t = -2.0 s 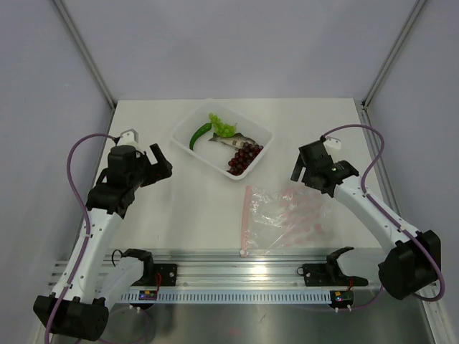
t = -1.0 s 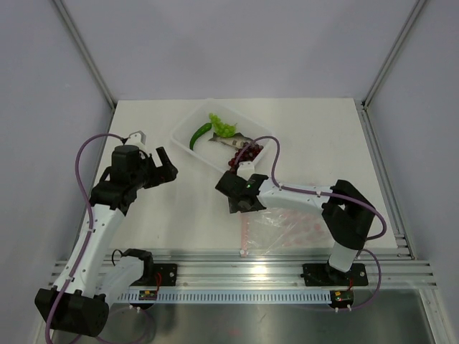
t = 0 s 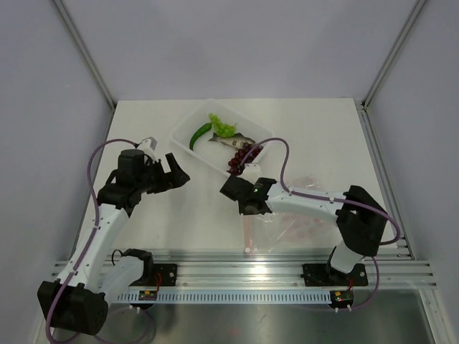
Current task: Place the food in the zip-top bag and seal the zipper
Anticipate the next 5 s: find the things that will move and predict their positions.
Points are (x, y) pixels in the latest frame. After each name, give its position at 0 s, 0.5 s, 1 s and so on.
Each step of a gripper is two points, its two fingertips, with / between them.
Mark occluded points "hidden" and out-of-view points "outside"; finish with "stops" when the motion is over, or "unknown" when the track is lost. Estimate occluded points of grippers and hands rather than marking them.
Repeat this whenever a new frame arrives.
clear zip-top bag with pink zipper: (288, 215) (276, 210) (271, 206) (278, 197) (291, 187) (302, 184) (305, 183) (304, 183) (300, 181) (296, 179) (292, 177)
bunch of red grapes: (244, 158) (244, 158) (244, 158) (244, 158) (244, 158) (244, 158) (244, 158) (243, 157) (240, 156) (237, 155) (234, 153)
robot's left gripper: (168, 183)/(189, 177) (206, 202)/(220, 199) (220, 210)/(232, 206) (246, 199)/(246, 199) (251, 176)/(260, 177) (229, 158)/(245, 160) (226, 142)/(243, 141) (230, 156)/(247, 158) (242, 161)/(245, 161) (230, 133)/(233, 133) (228, 144)/(231, 145)
robot's right gripper: (249, 208)/(249, 208) (239, 203)/(239, 203) (240, 199)/(240, 199) (260, 193)/(260, 193) (290, 172)/(290, 172) (295, 169)/(295, 169) (292, 167)/(292, 167) (288, 170)/(288, 170) (286, 172)/(286, 172) (280, 171)/(280, 171) (272, 164)/(272, 164)

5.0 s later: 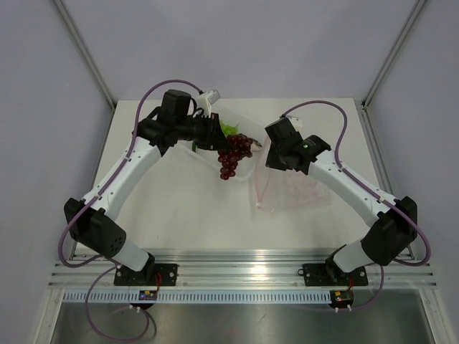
clear zip-top bag with pink zipper: (292, 177) (289, 175) (294, 175) (294, 180) (286, 189) (276, 199) (269, 216) (276, 205) (285, 189) (298, 186) (310, 189)
bunch of red grapes: (234, 153) (245, 166) (251, 169) (250, 174) (244, 180) (239, 185) (240, 183) (242, 171) (245, 153) (236, 130) (213, 152)
robot's left gripper: (229, 147)/(231, 147) (241, 162)/(243, 162) (246, 166)/(247, 165) (245, 168)/(247, 168) (243, 180)/(245, 179) (241, 178)/(243, 177) (243, 176)/(246, 175) (243, 180)/(245, 180) (238, 151)/(240, 150) (231, 124)/(233, 123) (211, 135)/(231, 132)
robot's right gripper: (271, 164)/(271, 164) (265, 163)/(265, 163) (270, 161)/(270, 161) (268, 169)/(268, 169) (264, 170)/(264, 170) (247, 183)/(247, 183) (242, 184)/(242, 184) (248, 171)/(248, 171) (260, 173)/(260, 173) (276, 174)/(276, 174) (287, 179)/(287, 179)

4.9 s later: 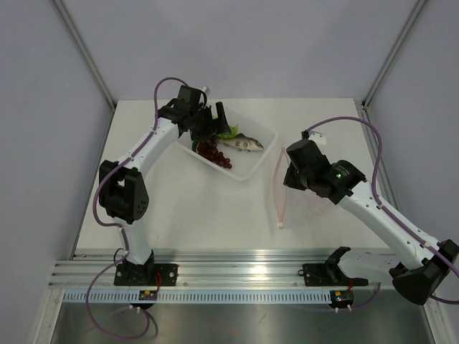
clear zip-top bag with pink zipper: (310, 189) (309, 189) (308, 190) (307, 191) (306, 191) (304, 191) (294, 190) (280, 186) (271, 181) (265, 177) (268, 174)
grey fish: (240, 143) (240, 143) (240, 143) (240, 143) (240, 143) (236, 145) (231, 134) (228, 137) (233, 151) (241, 165) (254, 174)
robot's left gripper: (210, 138)/(231, 133) (226, 131)/(243, 128) (233, 143)/(247, 132) (229, 150)/(241, 138) (234, 147)/(242, 137) (231, 144)/(232, 144) (224, 126)/(224, 125) (226, 138)/(226, 138) (234, 154)/(235, 154) (235, 168)/(236, 168) (230, 163)/(246, 166)
robot's right gripper: (287, 178)/(287, 178) (287, 179)/(287, 179) (286, 180)/(286, 180) (284, 181)/(284, 181) (283, 182)/(283, 182) (282, 182)/(282, 182) (272, 179)/(272, 179) (260, 172)/(260, 172) (251, 166)/(251, 166) (241, 156)/(241, 156) (245, 156)/(245, 156)

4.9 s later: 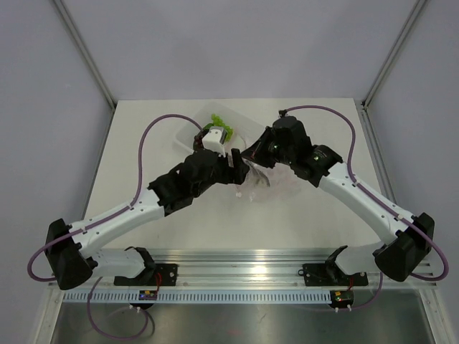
clear zip-top bag with pink zipper: (268, 173) (269, 175) (265, 173) (276, 159) (293, 161) (288, 159) (281, 163) (276, 165) stops
grey fish: (252, 172) (262, 184) (264, 188) (260, 181) (292, 186) (281, 184) (279, 182) (282, 180) (285, 179) stops
robot's left gripper: (228, 163)/(248, 167) (218, 164)/(239, 168) (237, 172)/(237, 172) (260, 150)/(260, 150) (273, 168)/(273, 168) (274, 162)/(274, 162) (255, 158)/(256, 158) (244, 148)/(256, 151) (207, 131)/(222, 130) (211, 129)/(224, 126) (215, 130)/(230, 127)
robot's right gripper: (243, 154)/(243, 154) (249, 159)/(249, 159) (272, 159)/(272, 159) (314, 150)/(314, 150) (321, 147)/(321, 147) (323, 145)/(323, 145) (304, 147)/(304, 147) (286, 143)/(286, 143) (283, 142)/(283, 142) (283, 143)/(283, 143) (282, 147)/(282, 147)

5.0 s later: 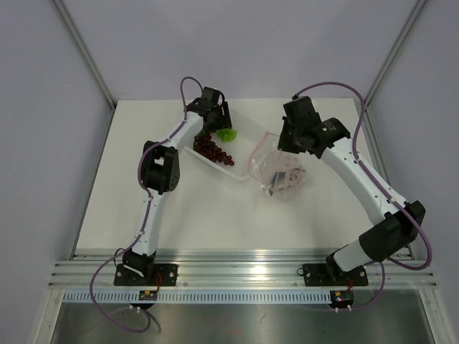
bunch of green grapes: (224, 130) (224, 130) (226, 125) (229, 105) (246, 138) (267, 160) (276, 177) (276, 178) (274, 178) (272, 180) (270, 180)
robot's left gripper: (215, 130)/(229, 127) (217, 131)/(231, 127) (224, 130)/(226, 129) (228, 96)/(228, 96) (245, 141)/(246, 141) (269, 159)/(270, 159) (256, 164)/(268, 167) (214, 123)/(229, 124) (205, 130)/(219, 133) (205, 127)/(216, 131) (211, 132)/(218, 134)
robot's right gripper: (282, 147)/(282, 147) (280, 148)/(280, 148) (280, 148)/(280, 148) (281, 152)/(281, 152) (281, 151)/(281, 151) (281, 152)/(281, 152) (282, 152)/(282, 152) (282, 152)/(282, 152) (278, 152)/(278, 152) (273, 153)/(273, 153) (271, 154)/(271, 154)

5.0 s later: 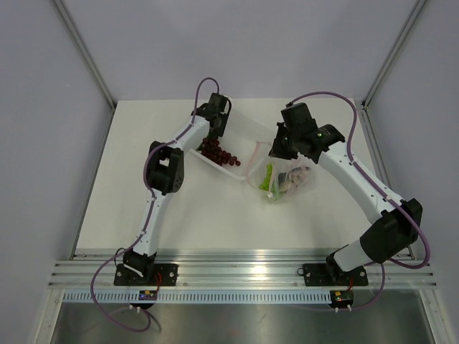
grey fish: (290, 179) (290, 179) (290, 179) (290, 180) (290, 180) (288, 182) (291, 185) (290, 188) stops
green chili pepper: (206, 138) (206, 129) (204, 124) (234, 159) (252, 177) (258, 173) (260, 174) (254, 177) (250, 179) stops
robot's left gripper: (211, 132)/(219, 134) (210, 114)/(217, 116) (207, 102)/(215, 103) (242, 137)/(247, 137) (260, 160)/(265, 159) (267, 154)/(272, 153) (271, 157)/(278, 155) (264, 166)/(276, 166) (258, 171)/(258, 172) (232, 178)/(244, 177) (243, 182)/(248, 181)

